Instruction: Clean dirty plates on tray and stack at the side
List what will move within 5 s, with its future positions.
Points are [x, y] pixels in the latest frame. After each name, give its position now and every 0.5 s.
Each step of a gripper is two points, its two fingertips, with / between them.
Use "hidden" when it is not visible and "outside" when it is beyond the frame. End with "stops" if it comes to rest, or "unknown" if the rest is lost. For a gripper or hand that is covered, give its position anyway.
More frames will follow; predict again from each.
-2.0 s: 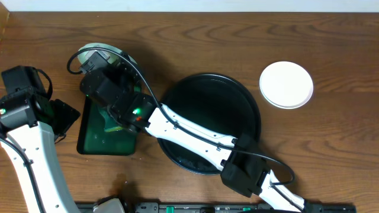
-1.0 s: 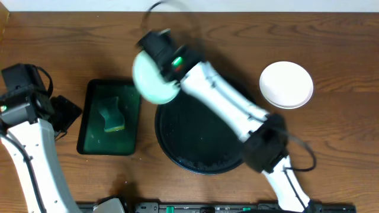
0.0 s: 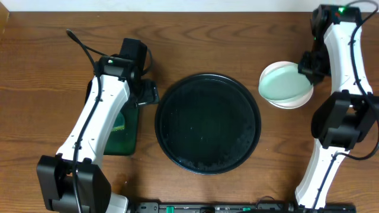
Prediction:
robot's left gripper: [125, 103]/[150, 99] [125, 103]/[151, 99] [129, 101]/[155, 98] [130, 100]/[156, 96] [122, 86]/[151, 84] [87, 113]/[123, 115] [72, 146]/[110, 148] [71, 147]/[110, 149] [73, 156]/[111, 158] stops
robot's right gripper: [313, 86]/[313, 86] [306, 102]/[306, 102] [303, 96]/[310, 98] [281, 81]/[309, 89] [272, 50]/[296, 48] [257, 48]/[299, 35] [309, 103]/[364, 90] [303, 157]/[346, 154] [297, 155]/[337, 152] [294, 154]/[334, 150] [294, 152]/[331, 153]

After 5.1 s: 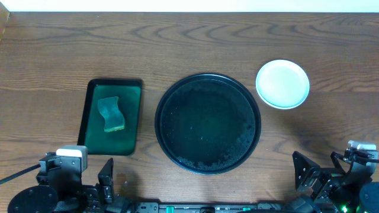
robot's left gripper: [74, 158]/[111, 160] [74, 158]/[111, 160] [74, 158]/[111, 161] [74, 158]/[111, 161] [74, 158]/[111, 161] [74, 158]/[111, 161] [74, 158]/[111, 161] [74, 158]/[111, 161] [74, 158]/[111, 161] [73, 155]/[111, 158] [62, 114]/[103, 114]
robot's right gripper: [295, 153]/[331, 154] [295, 153]/[332, 155] [311, 131]/[342, 144] [296, 115]/[327, 118] [286, 111]/[316, 110] [280, 118]/[310, 119] [281, 120]/[311, 121] stops

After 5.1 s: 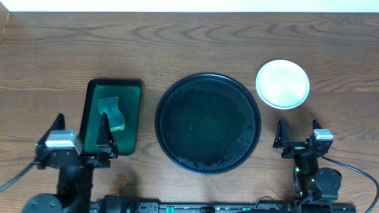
robot's left gripper: [64, 115]/[104, 114] [89, 116]/[121, 116] [90, 116]/[120, 113] [90, 115]/[120, 112] [99, 124]/[126, 120] stops

